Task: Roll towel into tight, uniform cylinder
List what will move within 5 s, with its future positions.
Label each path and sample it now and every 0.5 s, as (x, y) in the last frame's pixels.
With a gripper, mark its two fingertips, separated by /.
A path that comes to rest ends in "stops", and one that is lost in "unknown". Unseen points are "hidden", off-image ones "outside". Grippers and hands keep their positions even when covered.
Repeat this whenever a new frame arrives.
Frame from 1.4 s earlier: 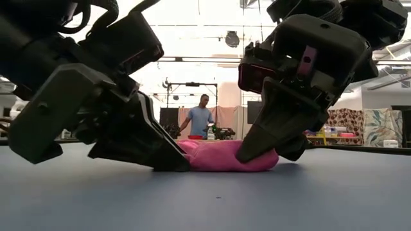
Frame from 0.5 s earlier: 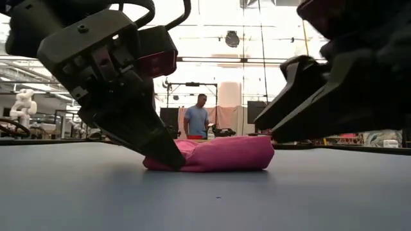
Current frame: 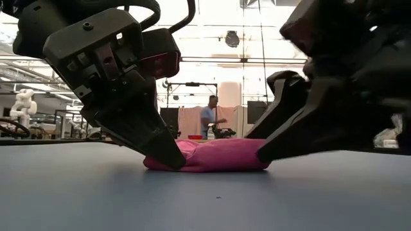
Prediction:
pink towel: (208, 156) (207, 155) (206, 154) (205, 153) (204, 153) (203, 153) (203, 154) (204, 155) (205, 155) (206, 153) (200, 155)
robot's left gripper: (168, 181)/(168, 181) (169, 181)/(169, 181) (172, 151)/(173, 152) (170, 131)/(158, 150) (183, 166)/(179, 177) (176, 167)/(176, 168) (179, 172)/(179, 171) (179, 173)/(180, 172) (179, 173)/(179, 172) (182, 141)/(182, 139) (176, 119)/(167, 133)
robot's right gripper: (251, 165)/(241, 153) (246, 178)/(244, 174) (250, 186)/(250, 186) (250, 188)/(250, 188) (252, 191)/(252, 190) (291, 167)/(279, 161) (255, 149)/(246, 136) (240, 170)/(235, 156) (240, 180)/(237, 173) (246, 188)/(246, 188) (243, 196)/(244, 197)

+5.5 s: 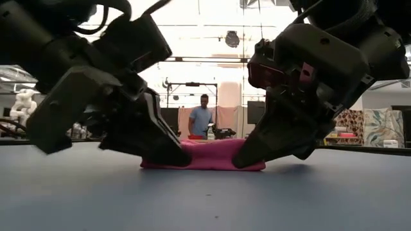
robot's left gripper: (188, 161)/(187, 164) (189, 161)/(189, 160) (188, 164)/(188, 163) (187, 165)/(187, 164) (188, 164)/(188, 164) (189, 110)/(187, 103) (166, 131)/(148, 153) (176, 148)/(161, 169) (157, 122)/(134, 148) (173, 147)/(154, 169) (170, 130)/(163, 146)
robot's right gripper: (244, 195)/(244, 196) (274, 156)/(265, 152) (248, 152)/(240, 136) (230, 157)/(227, 145) (231, 179)/(232, 173) (236, 184)/(236, 184) (241, 193)/(241, 193) (242, 195)/(242, 195) (243, 197)/(243, 197) (243, 197)/(243, 197) (241, 194)/(241, 194)

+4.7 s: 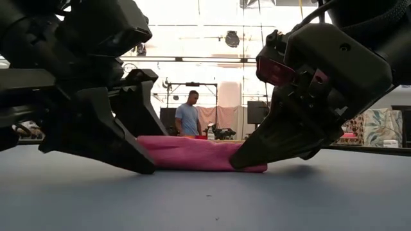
robot's left gripper: (172, 150)/(154, 170) (161, 116)/(146, 136) (173, 147)/(154, 175) (171, 138)/(157, 167) (173, 150)/(160, 177) (178, 166)/(171, 181) (170, 185)/(168, 188) (165, 185)/(164, 186) (162, 191)/(162, 191) (162, 191)/(162, 192) (167, 176)/(166, 177)
robot's right gripper: (242, 196)/(243, 196) (241, 194)/(241, 194) (241, 194)/(242, 195) (242, 196)/(242, 196) (243, 198)/(244, 198) (242, 196)/(243, 197) (247, 174)/(246, 174) (265, 143)/(256, 136) (247, 157)/(241, 147) (243, 169)/(240, 160) (240, 181)/(240, 178)

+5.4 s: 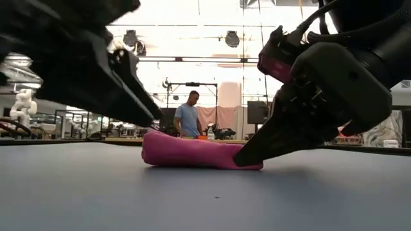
pink towel: (200, 152) (202, 153) (201, 153) (200, 152) (200, 151) (200, 153) (207, 154) stops
robot's left gripper: (162, 116)/(151, 122) (170, 136)/(160, 154) (171, 154)/(165, 165) (164, 151)/(158, 162) (160, 109)/(149, 129) (169, 145)/(159, 171) (171, 160)/(170, 169) (164, 172)/(164, 173) (164, 184)/(165, 184) stops
robot's right gripper: (243, 185)/(243, 185) (244, 188)/(244, 187) (245, 190)/(245, 190) (245, 190)/(245, 190) (245, 190)/(245, 190) (245, 190)/(245, 190) (246, 192)/(246, 191) (269, 146)/(257, 137) (251, 163)/(244, 147) (239, 175)/(237, 164) (242, 168)/(239, 158)

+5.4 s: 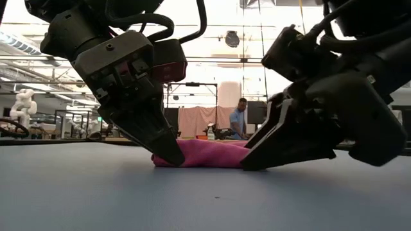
pink towel: (207, 154) (202, 153) (197, 150) (198, 151) (198, 152) (200, 153) (202, 155) (201, 154) stops
robot's left gripper: (164, 185)/(164, 185) (163, 160)/(159, 161) (157, 114)/(141, 130) (168, 131)/(155, 156) (170, 127)/(149, 157) (177, 138)/(159, 165) (169, 160)/(163, 169) (169, 174)/(166, 178) (163, 166)/(160, 165) (168, 165)/(165, 162) (168, 165)/(165, 162)
robot's right gripper: (237, 177)/(237, 167) (239, 183)/(239, 182) (241, 194)/(241, 196) (239, 194)/(240, 197) (240, 195)/(241, 197) (240, 195)/(241, 197) (237, 190)/(237, 193) (259, 169)/(249, 164) (265, 130)/(251, 113) (246, 142)/(239, 130) (242, 166)/(238, 152)

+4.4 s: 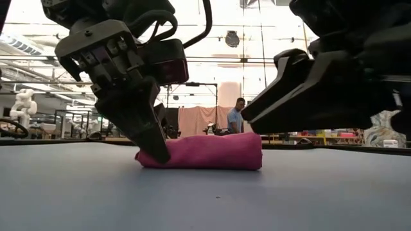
robot's left gripper: (167, 166)/(165, 163) (168, 165)/(165, 162) (168, 165)/(165, 162) (168, 165)/(166, 162) (168, 165)/(166, 162) (168, 165)/(166, 161) (175, 162)/(173, 159) (173, 124)/(165, 114) (165, 122)/(150, 136) (175, 133)/(163, 147) (172, 148)/(161, 161)
robot's right gripper: (248, 138)/(240, 126) (241, 165)/(237, 151) (242, 164)/(239, 154) (251, 148)/(241, 126) (242, 157)/(235, 142) (243, 167)/(238, 154) (245, 177)/(242, 167) (245, 191)/(245, 186) (246, 193)/(246, 190) (244, 193)/(245, 190) (245, 185)/(246, 183)

